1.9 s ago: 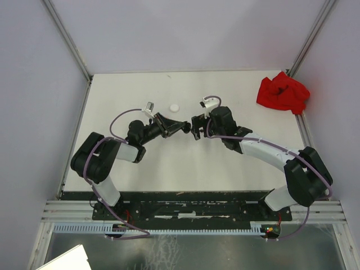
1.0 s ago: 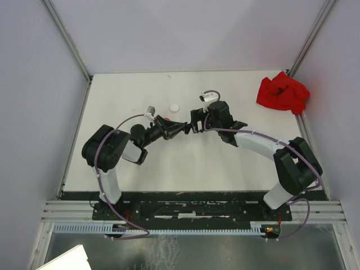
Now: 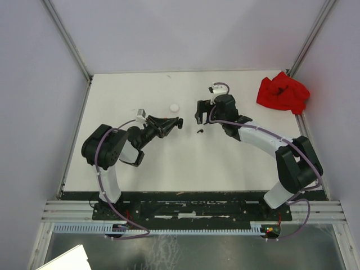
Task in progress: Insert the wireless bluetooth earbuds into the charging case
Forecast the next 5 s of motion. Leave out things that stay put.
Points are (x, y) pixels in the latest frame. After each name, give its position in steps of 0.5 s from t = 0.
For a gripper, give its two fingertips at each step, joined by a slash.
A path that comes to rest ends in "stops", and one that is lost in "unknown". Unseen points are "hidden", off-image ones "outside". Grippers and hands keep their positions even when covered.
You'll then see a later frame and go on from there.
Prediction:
black round charging case: (180, 123) (176, 120) (174, 120) stops
black wireless earbud: (205, 123) (205, 123) (205, 123) (205, 123) (205, 123) (205, 123) (205, 123) (204, 122) (202, 122) (202, 118) (198, 110)
robot's left gripper: (177, 121)/(176, 119) (172, 118)/(172, 116) (171, 118)/(170, 116) stops
robot's right gripper: (196, 116)/(212, 113) (198, 122)/(214, 121) (195, 123)/(211, 122) (192, 120)/(207, 120) (194, 120)/(208, 119) (199, 120)/(207, 120) (199, 120)/(206, 120) (201, 120)/(205, 120) (201, 120)/(203, 120) (203, 120)/(204, 120) (196, 105)/(197, 105)

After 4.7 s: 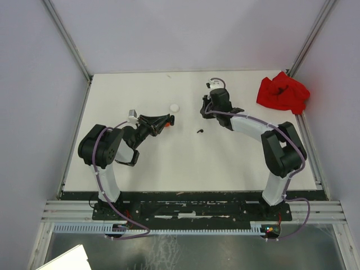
black round charging case: (172, 120) (175, 121) (179, 121) stops
black wireless earbud: (202, 115) (191, 112) (179, 117) (179, 119) (179, 119) (179, 119) (181, 120) hidden hidden hidden hidden
robot's left gripper: (168, 119)/(168, 117) (171, 119)/(171, 117) (176, 120)/(175, 118) (176, 120)/(176, 118) (177, 119)/(176, 117) (177, 119)/(176, 117) (177, 119)/(176, 117) (177, 119)/(176, 117) (177, 120)/(176, 117) (177, 117)/(177, 115) (175, 117)/(175, 115)
robot's right gripper: (202, 111)/(203, 111) (189, 111)/(190, 110) (177, 118)/(177, 116) (177, 120)/(177, 119) (177, 119)/(178, 118) (178, 120)/(179, 119) (179, 122)/(180, 121) (177, 125)/(182, 117) (187, 113)/(197, 106) (205, 118)/(217, 116) (207, 133)/(219, 131)

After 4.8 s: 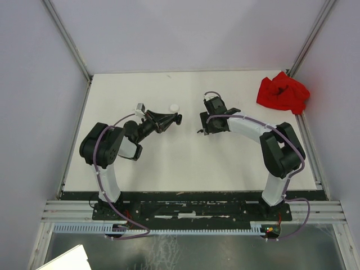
black round charging case: (179, 119) (179, 119) (178, 119) (178, 119) (177, 118) (175, 119) (167, 120) stops
robot's left gripper: (175, 117)/(175, 115) (175, 117)/(175, 115) (175, 117)/(174, 115) (174, 116)/(174, 115) (173, 116)/(173, 114) (172, 117)/(171, 115) (164, 119)/(163, 117) stops
robot's right gripper: (206, 132)/(218, 129) (206, 135)/(218, 132) (205, 134)/(217, 131) (203, 131)/(214, 128) (202, 127)/(213, 124) (197, 120)/(207, 117) (194, 129)/(203, 125) (194, 130)/(201, 127) (195, 130)/(200, 128) (197, 129)/(198, 128) (197, 127)/(198, 127)

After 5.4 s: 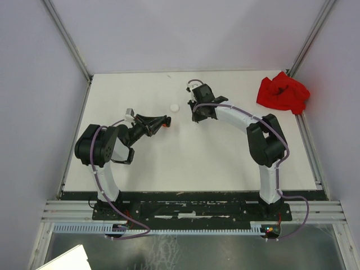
black round charging case: (168, 121) (176, 123) (181, 123) (186, 123) (187, 123) (188, 122) (188, 122) (188, 122) (187, 120) (189, 120) (192, 121)
black wireless earbud: (196, 121) (192, 111) (190, 112) (188, 114) (188, 116) (188, 118) (188, 119) hidden hidden hidden hidden
robot's left gripper: (165, 120)/(164, 118) (173, 121)/(172, 119) (183, 121)/(182, 119) (185, 121)/(184, 119) (185, 121)/(185, 119) (185, 121)/(185, 119) (186, 121)/(185, 119) (186, 120)/(185, 118) (184, 120)/(183, 118) (186, 115)/(185, 113) (189, 122)/(188, 120)
robot's right gripper: (194, 119)/(195, 119) (192, 109)/(193, 109) (191, 111)/(192, 110) (189, 112)/(189, 111) (188, 116)/(189, 115) (188, 118)/(188, 118) (188, 119)/(188, 118) (187, 119)/(192, 116) (196, 119)/(207, 115) (188, 136)/(203, 127) (186, 129)/(202, 120)

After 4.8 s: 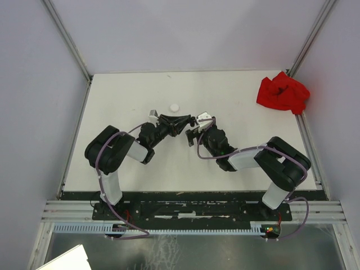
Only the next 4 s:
robot's left gripper: (189, 119)/(188, 117) (188, 122)/(188, 120) (188, 123)/(187, 120) (182, 121)/(182, 119) (182, 115)/(184, 113) (184, 118)/(185, 116) (183, 120)/(187, 115) (174, 109)/(181, 104) (143, 109)/(156, 100)
robot's right gripper: (186, 132)/(202, 123) (189, 127)/(205, 118) (193, 125)/(210, 117) (206, 116)/(224, 114) (208, 119)/(227, 116) (209, 120)/(228, 117) (209, 120)/(227, 117) (217, 114)/(236, 116) (230, 116)/(249, 123)

